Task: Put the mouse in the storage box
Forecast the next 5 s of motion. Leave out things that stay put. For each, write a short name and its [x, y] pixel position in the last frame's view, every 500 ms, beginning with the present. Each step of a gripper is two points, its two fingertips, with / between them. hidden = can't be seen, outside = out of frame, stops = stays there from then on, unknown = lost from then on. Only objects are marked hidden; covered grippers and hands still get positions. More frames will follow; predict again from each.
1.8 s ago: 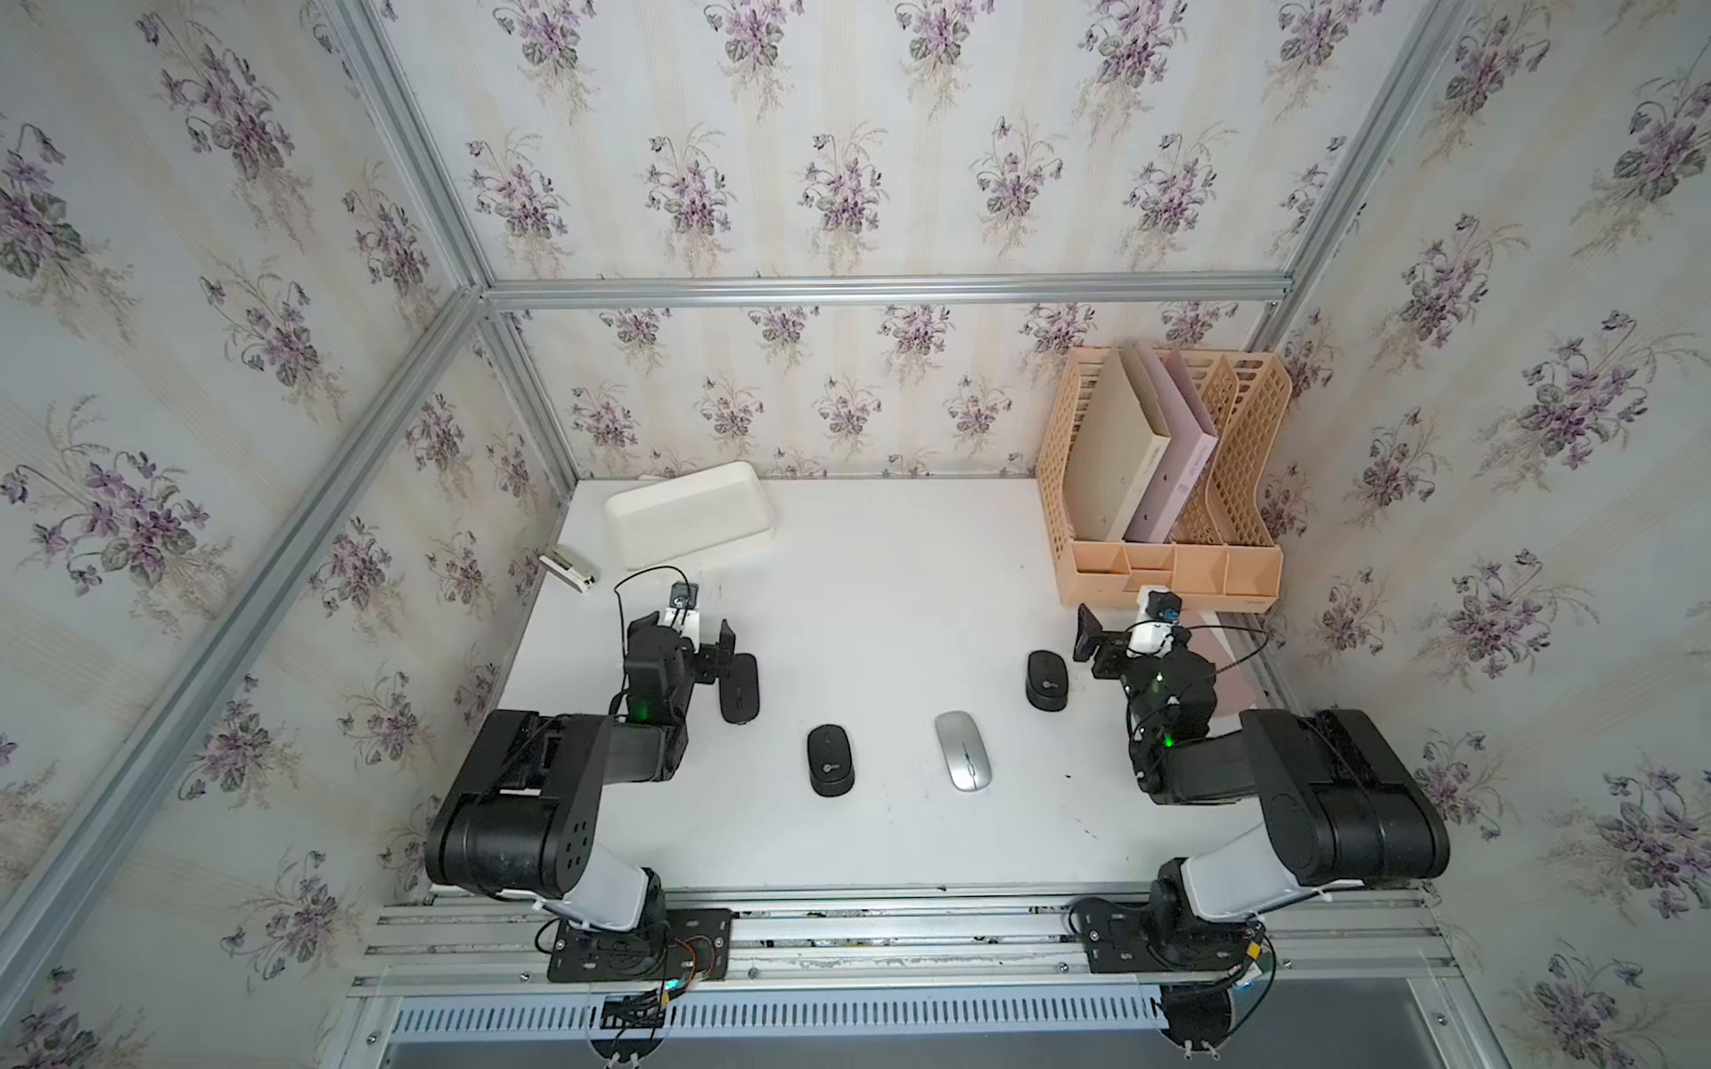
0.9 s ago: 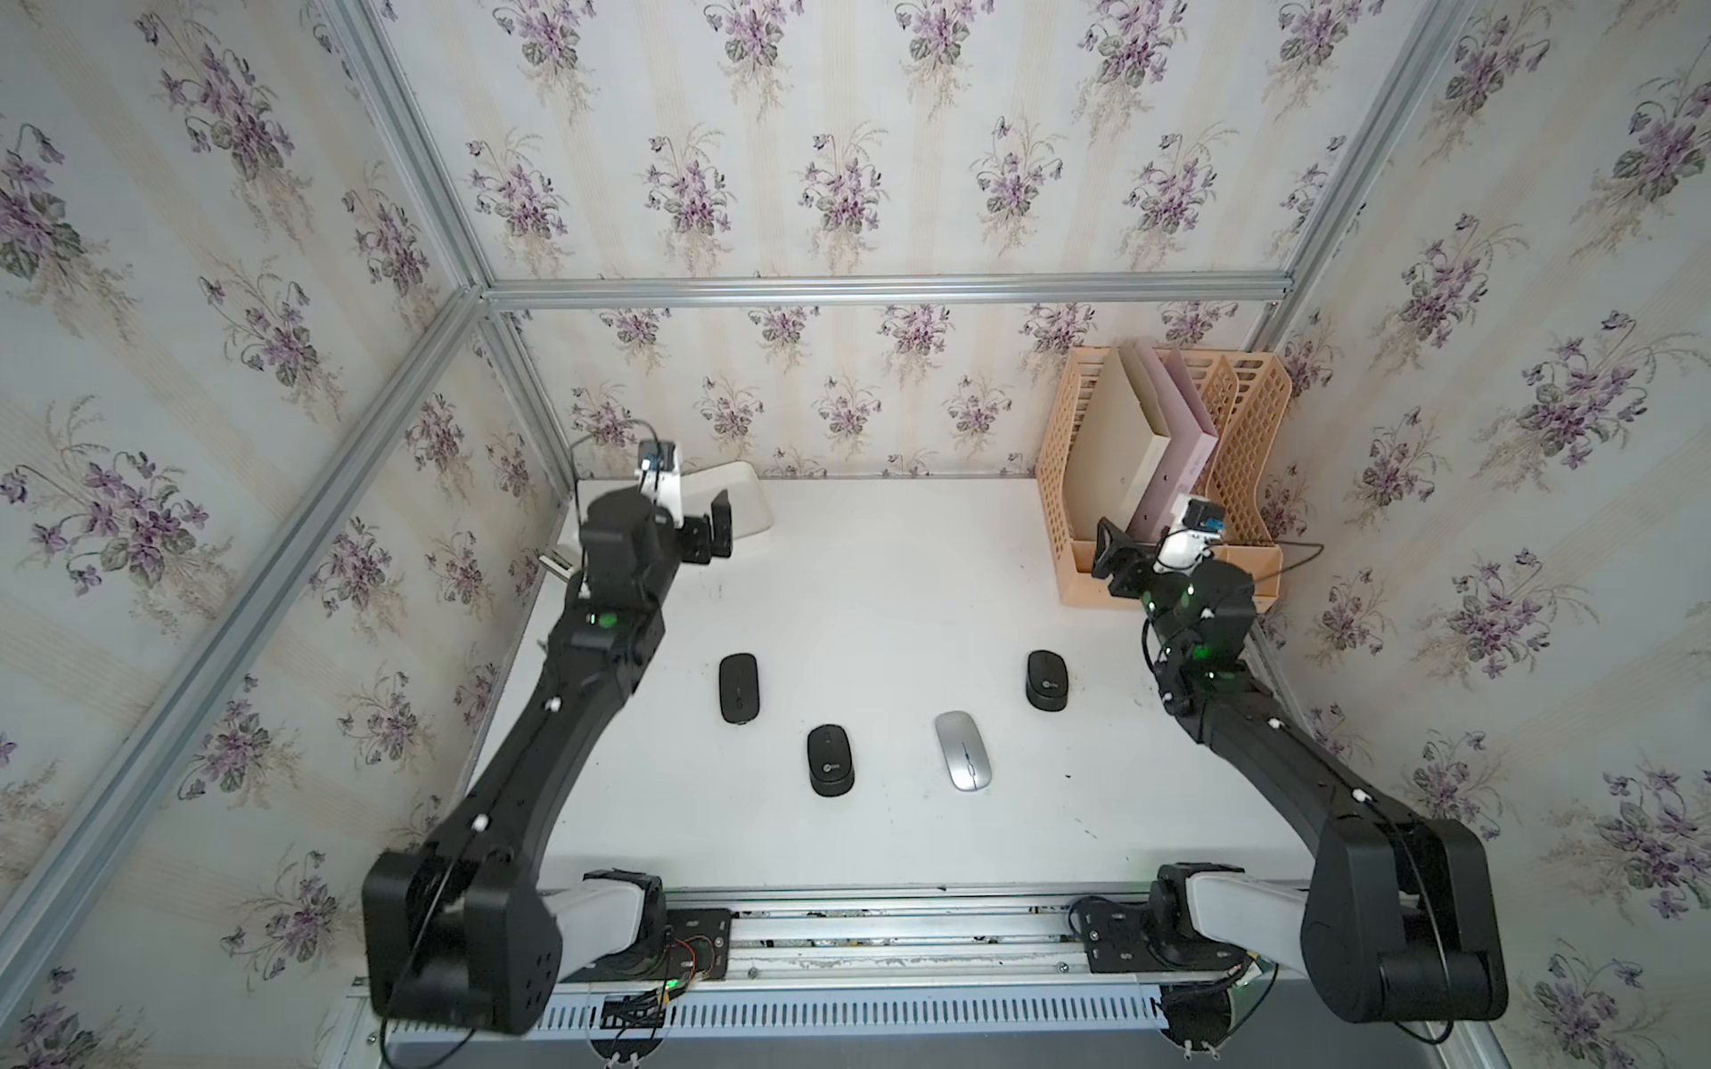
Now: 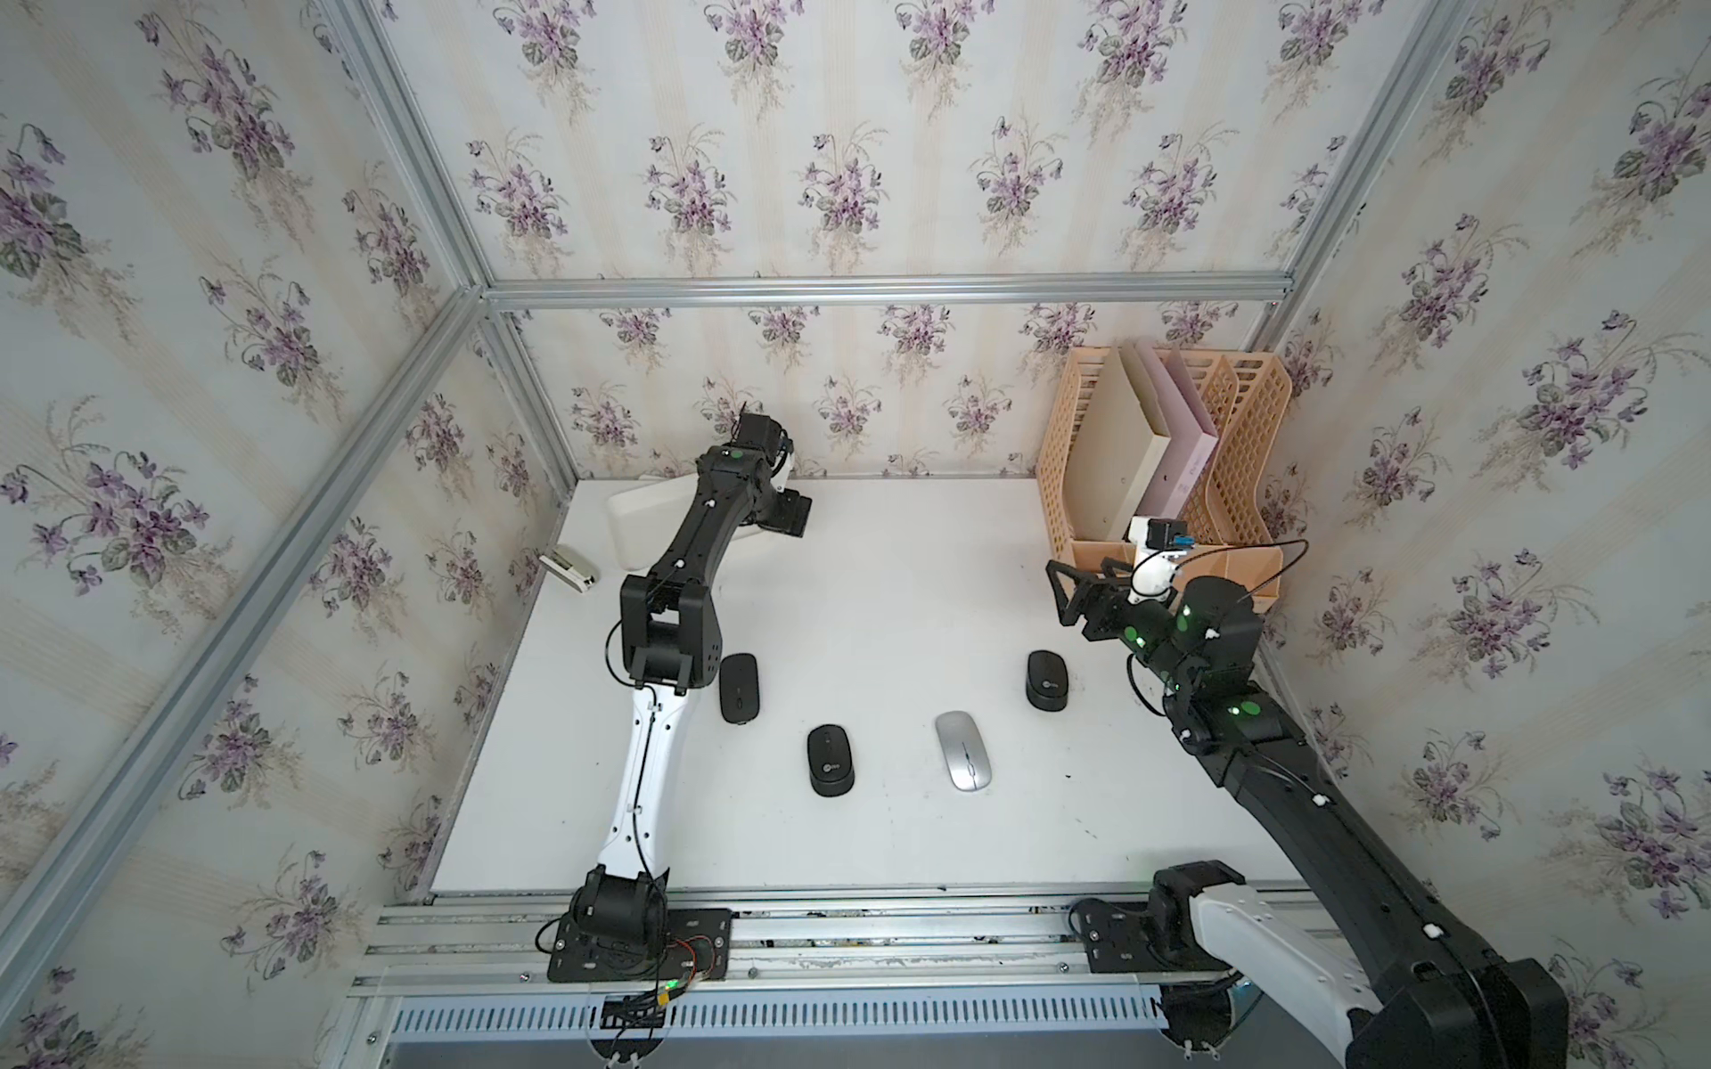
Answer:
white storage tray: [690, 513] [690, 513] [688, 523] [716, 526] [804, 567] [862, 613] [878, 635] stops
robot's left gripper: [755, 513]/[802, 523] [773, 519]/[789, 522] [777, 531]/[781, 532] [800, 547]/[801, 547] [914, 600]/[915, 601] [959, 655]/[961, 656] [972, 681]/[974, 683] [966, 666]/[997, 693] [861, 572]/[918, 600] [687, 687]/[752, 682] [703, 695]/[764, 690]
robot's right gripper: [1051, 564]/[1103, 562] [1044, 563]/[1091, 553] [1068, 566]/[1118, 547] [1080, 570]/[1132, 550] [1084, 590]/[1138, 575] [1088, 601]/[1144, 589] [1089, 605]/[1146, 595] [1086, 604]/[1144, 594] [1048, 631]/[1099, 613] [953, 707]/[992, 674] [930, 744]/[966, 690]

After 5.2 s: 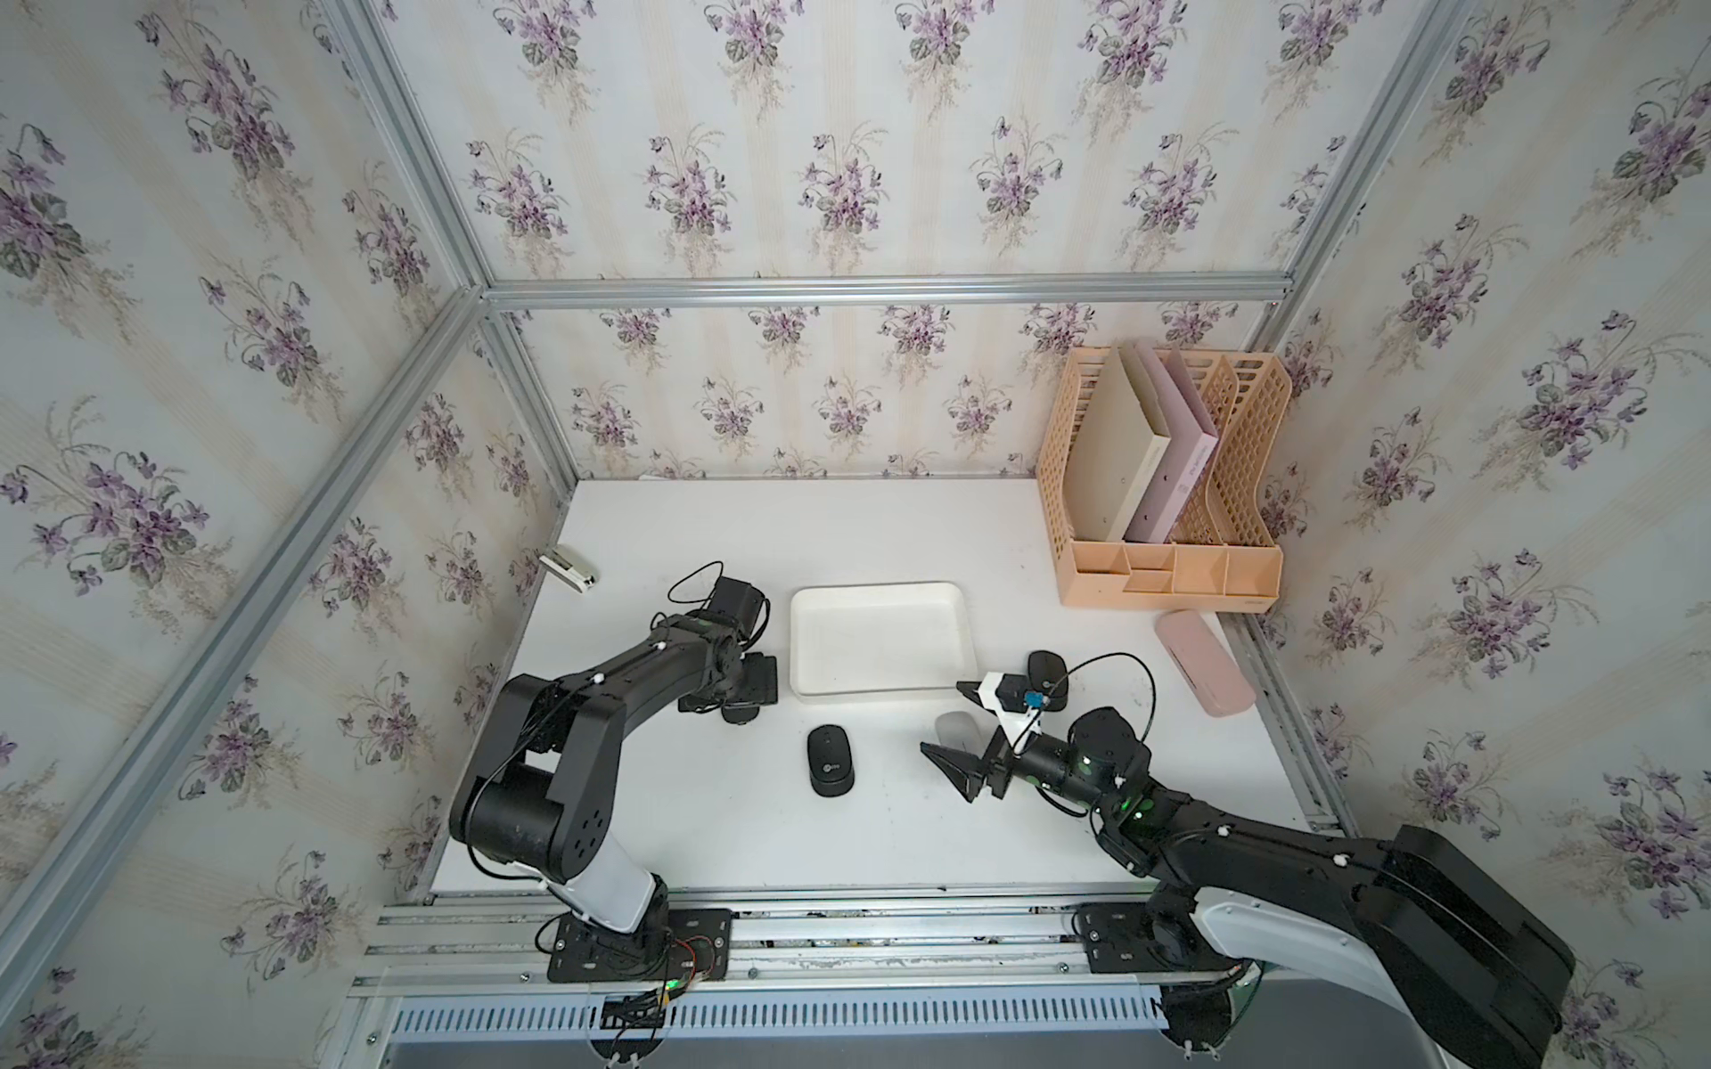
flat black mouse: [738, 687] [737, 683] [736, 679] [764, 651] [824, 630] [821, 644] stops
robot's left gripper: [706, 698]/[764, 692] [716, 695]/[759, 693] [719, 694]/[757, 692] [743, 649]/[784, 651] [816, 622]/[855, 627] [803, 647]/[842, 651] [801, 646]/[846, 651] [792, 609]/[849, 610] [761, 726]/[831, 731] [789, 763]/[859, 769] [805, 764]/[867, 770]
robot's right gripper: [923, 746]/[956, 688] [923, 747]/[956, 686] [926, 744]/[960, 682] [935, 733]/[975, 675] [952, 721]/[999, 667] [949, 721]/[996, 669] [950, 722]/[996, 669] [954, 717]/[1003, 667] [956, 704]/[1010, 659] stops

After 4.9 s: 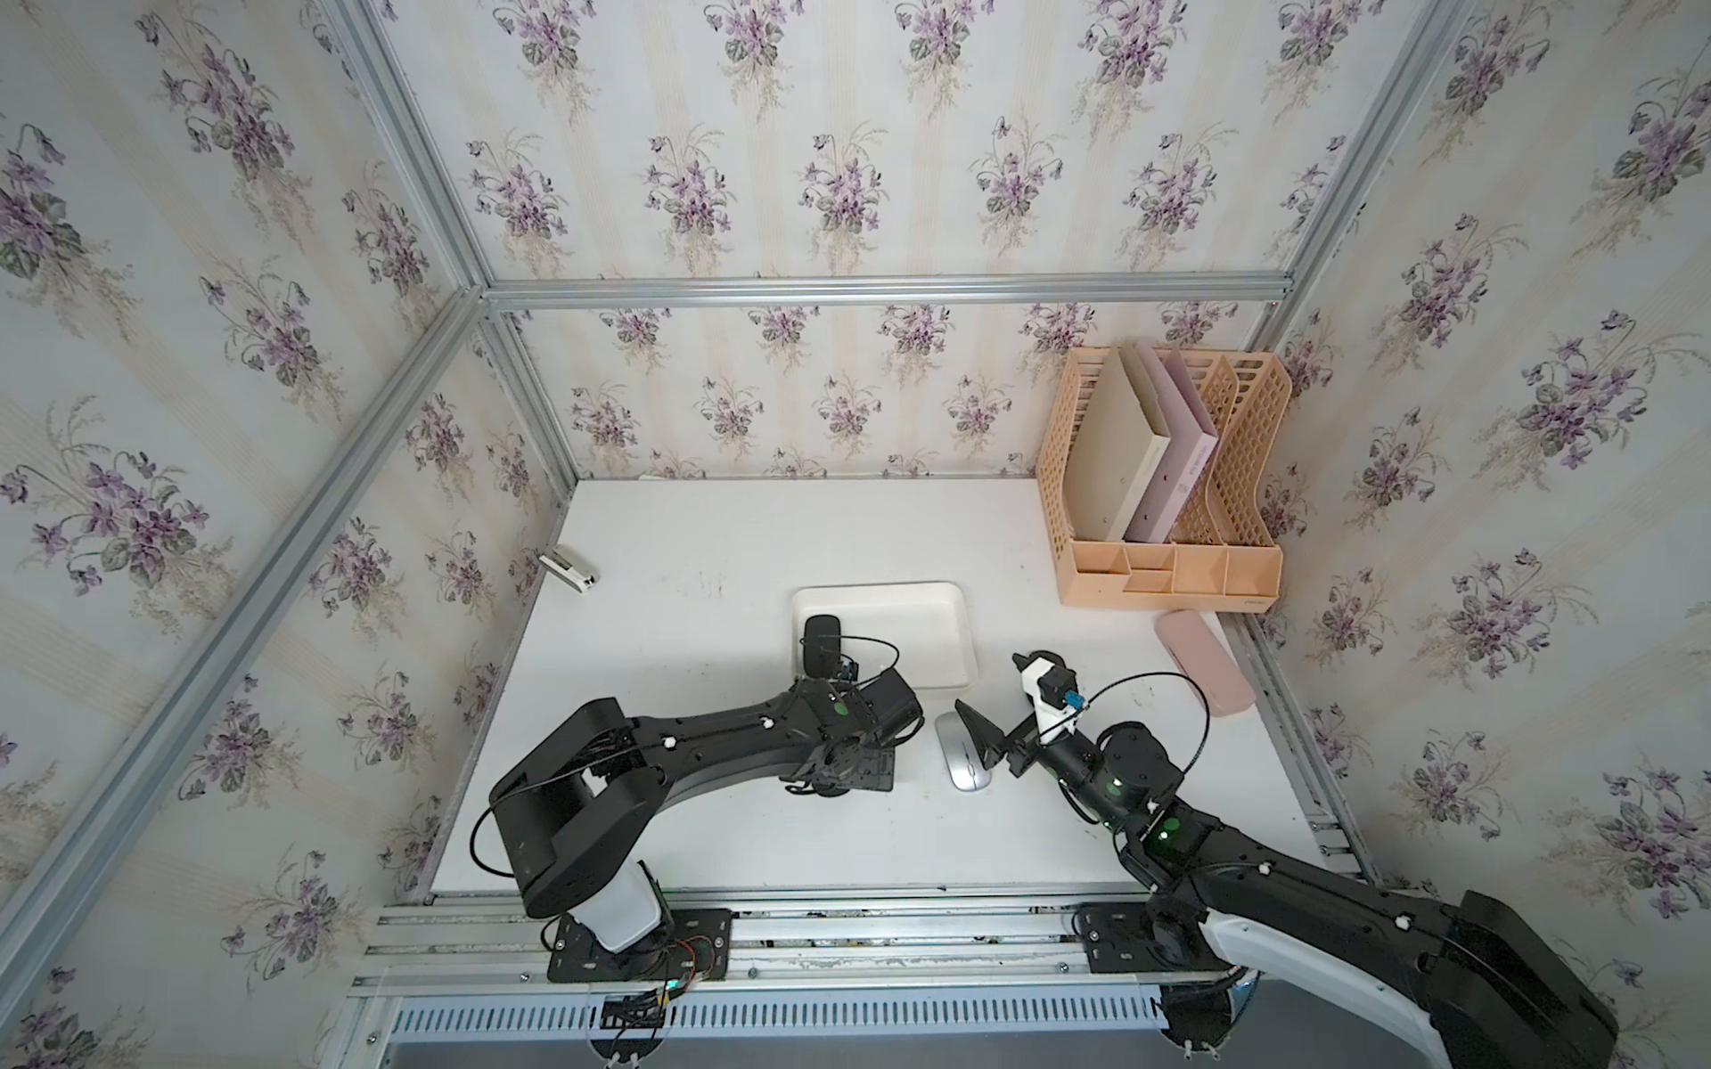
black mouse with logo: [829, 759] [829, 759] hidden hidden [866, 647] [866, 647] hidden [866, 647] stops
robot's left gripper: [806, 762]/[872, 768] [810, 771]/[858, 774] [820, 763]/[862, 770] [843, 689]/[887, 699] [860, 648]/[898, 656] [848, 656]/[887, 661] [850, 623]/[906, 632] [765, 674]/[826, 712] [761, 681]/[822, 732] [761, 707]/[817, 760] [737, 689]/[801, 737]
robot's right gripper: [958, 703]/[1012, 658] [956, 705]/[1009, 661] [955, 706]/[1009, 661] [962, 704]/[1016, 659] [968, 702]/[1024, 659] [968, 702]/[1023, 659] [969, 700]/[1026, 659] [957, 697]/[1010, 677] [945, 738]/[998, 721] [936, 748]/[987, 729] [927, 744]/[975, 726]

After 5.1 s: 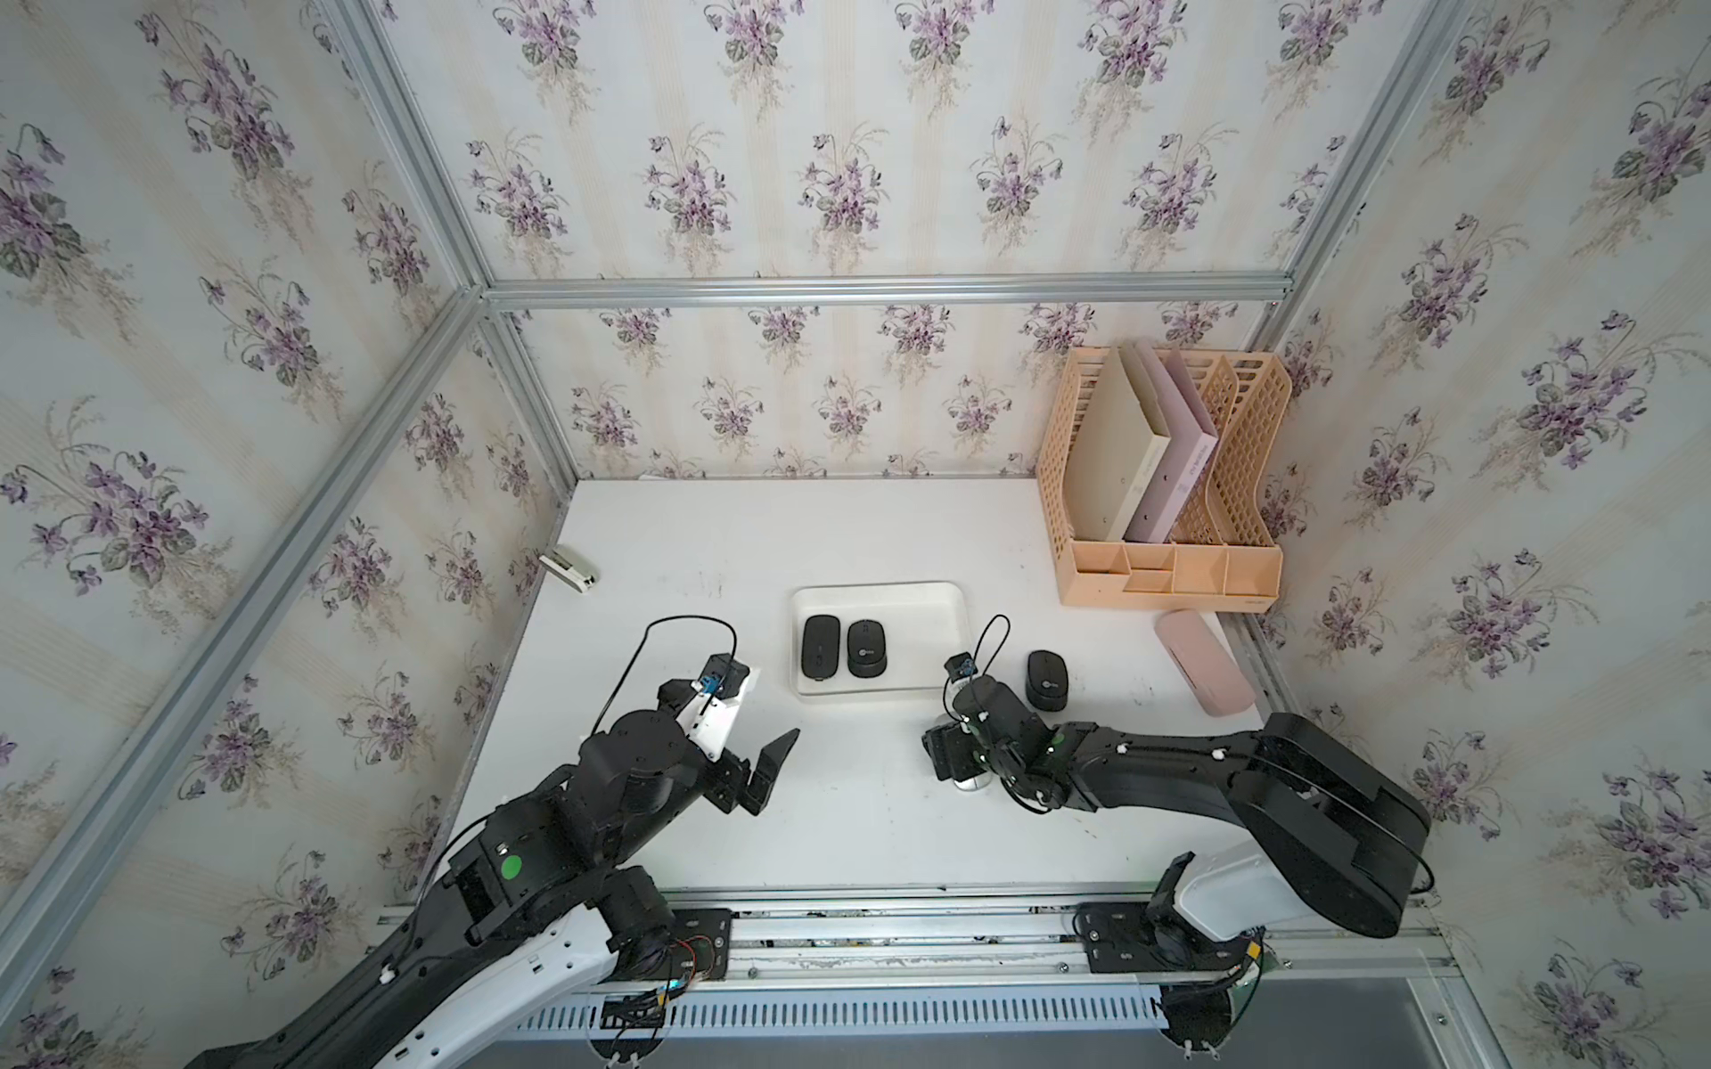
silver mouse: [962, 748] [962, 748] [962, 755] [959, 750] [937, 692] [921, 650] [911, 649] stops
robot's left gripper: [732, 686]/[797, 734] [754, 705]/[813, 758] [755, 704]/[813, 758] [749, 701]/[809, 753] [745, 700]/[805, 751] [742, 699]/[803, 749] [742, 698]/[803, 749] [744, 699]/[805, 751] [746, 700]/[807, 752] [769, 708]/[823, 768] [774, 709]/[826, 771]
robot's right gripper: [925, 742]/[972, 724] [927, 741]/[975, 723] [930, 736]/[964, 723] [926, 737]/[961, 723] [903, 663]/[939, 651] [882, 610]/[916, 603] [889, 630]/[923, 628] [884, 622]/[918, 622] [884, 598]/[929, 598] [1023, 637]/[1079, 646] [1022, 678]/[1075, 685]

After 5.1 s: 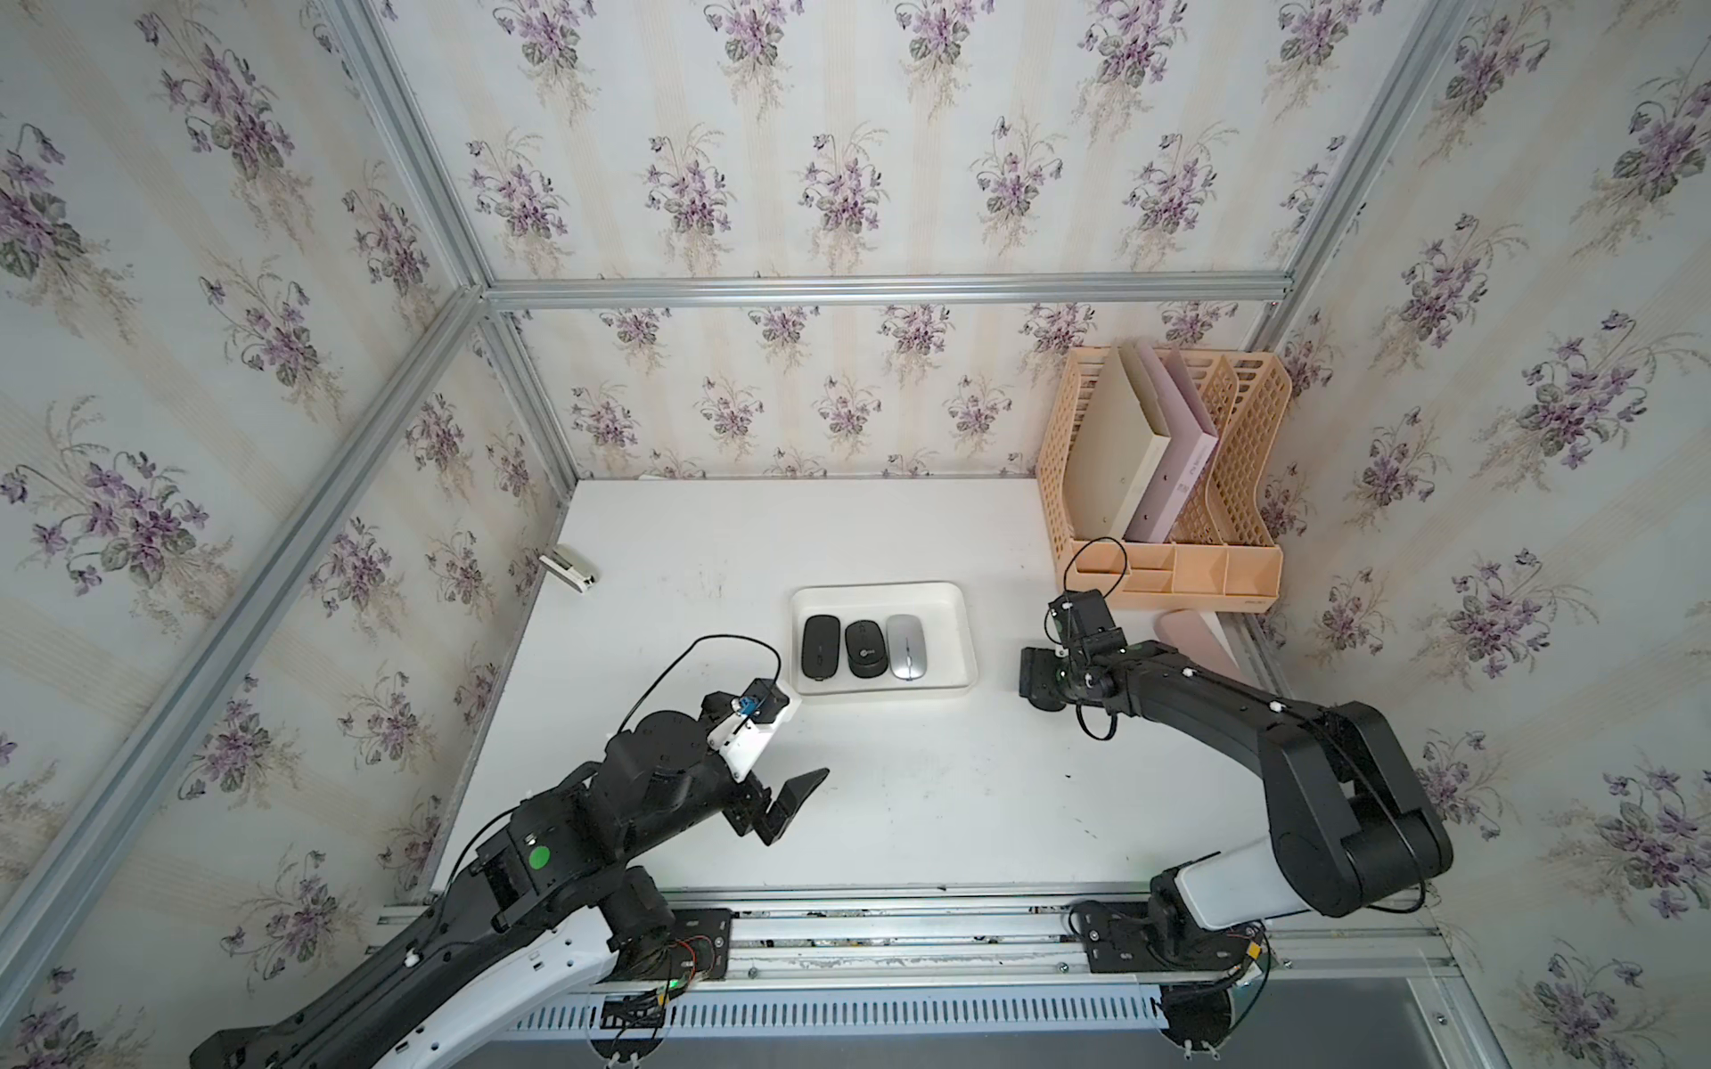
small black mouse: [1045, 679] [1045, 679] [1036, 675] [989, 656] [948, 639] stops
robot's left gripper: [774, 709]/[826, 772] [773, 708]/[825, 771] [770, 706]/[823, 769] [770, 706]/[823, 768] [769, 705]/[823, 766] [769, 704]/[823, 765] [769, 704]/[823, 765] [768, 703]/[822, 764] [657, 662]/[738, 680] [604, 686]/[679, 681] [631, 663]/[700, 664]
robot's right gripper: [1023, 675]/[1075, 682] [1022, 677]/[1065, 681] [1026, 676]/[1066, 679] [962, 626]/[1000, 621] [930, 638]/[967, 632] [925, 641]/[962, 636] [917, 636]/[960, 631] [921, 625]/[965, 620] [981, 604]/[1046, 593] [1062, 646]/[1138, 646] [1100, 627]/[1174, 638]

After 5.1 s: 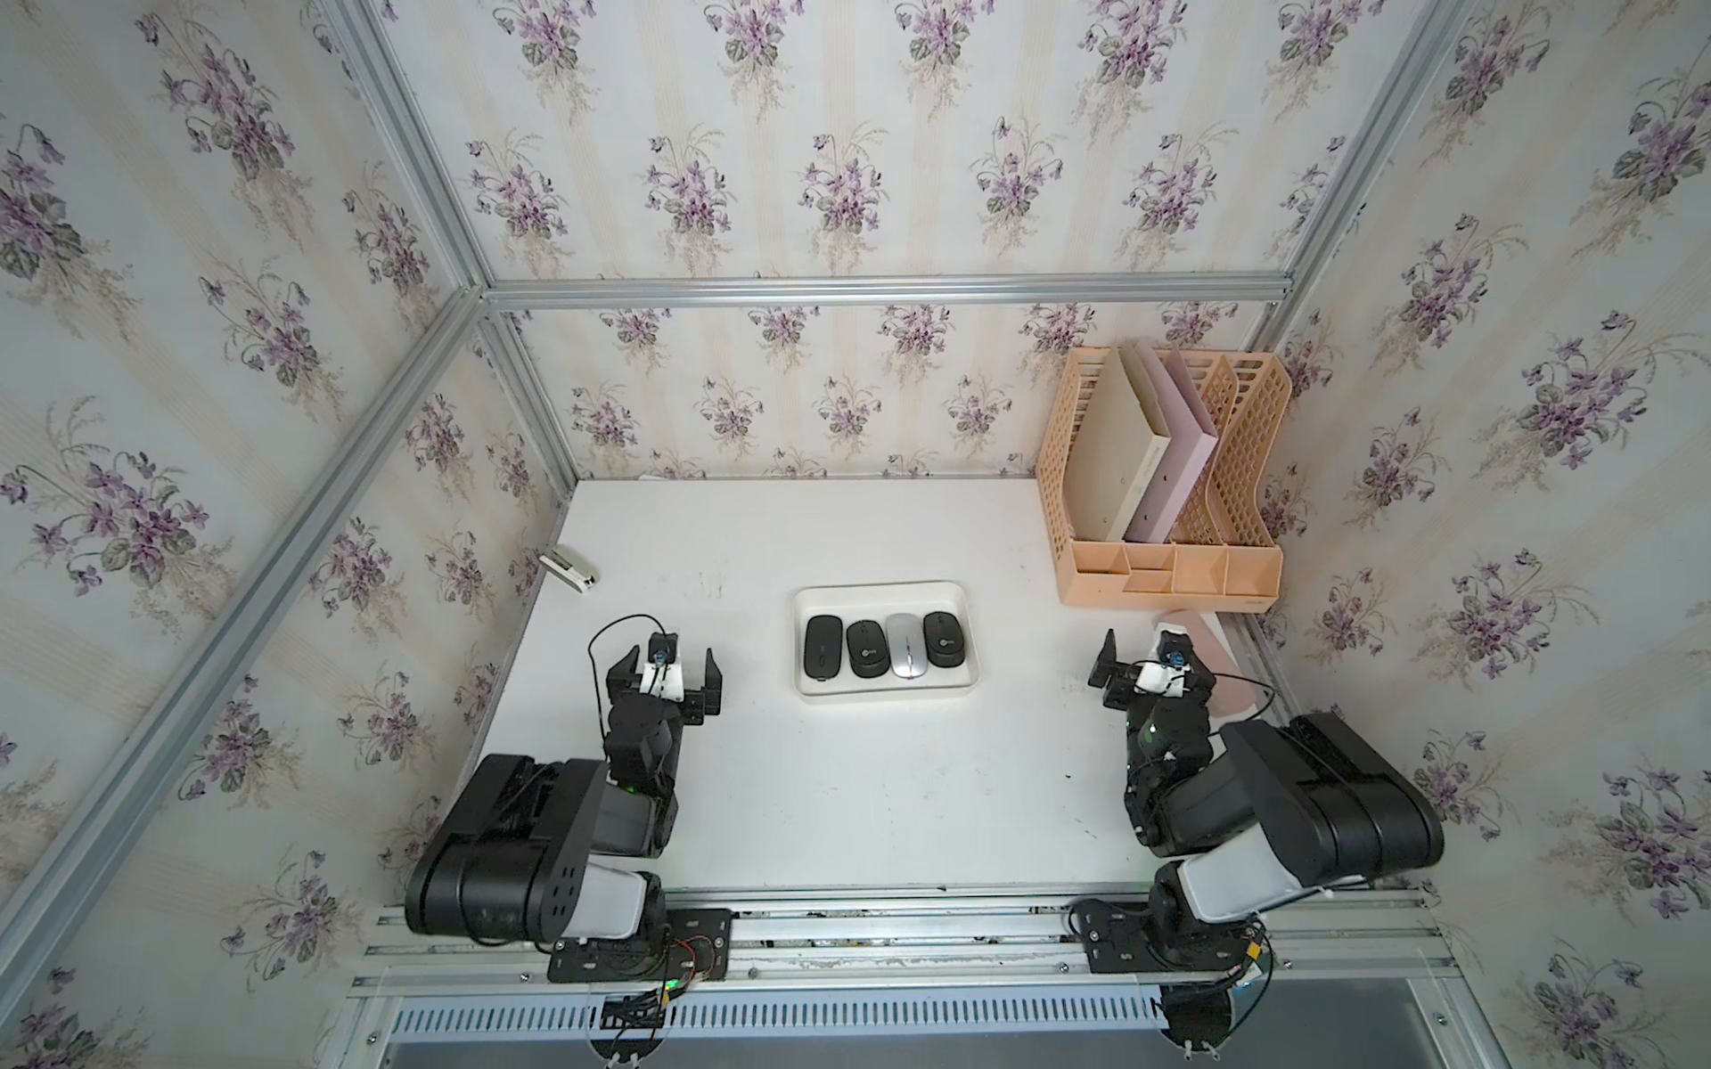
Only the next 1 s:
robot's left gripper: [642, 650]/[709, 654] [659, 619]/[723, 629] [656, 611]/[719, 617]
robot's right gripper: [1109, 634]/[1182, 647] [1094, 602]/[1160, 608] [1087, 605]/[1152, 610]

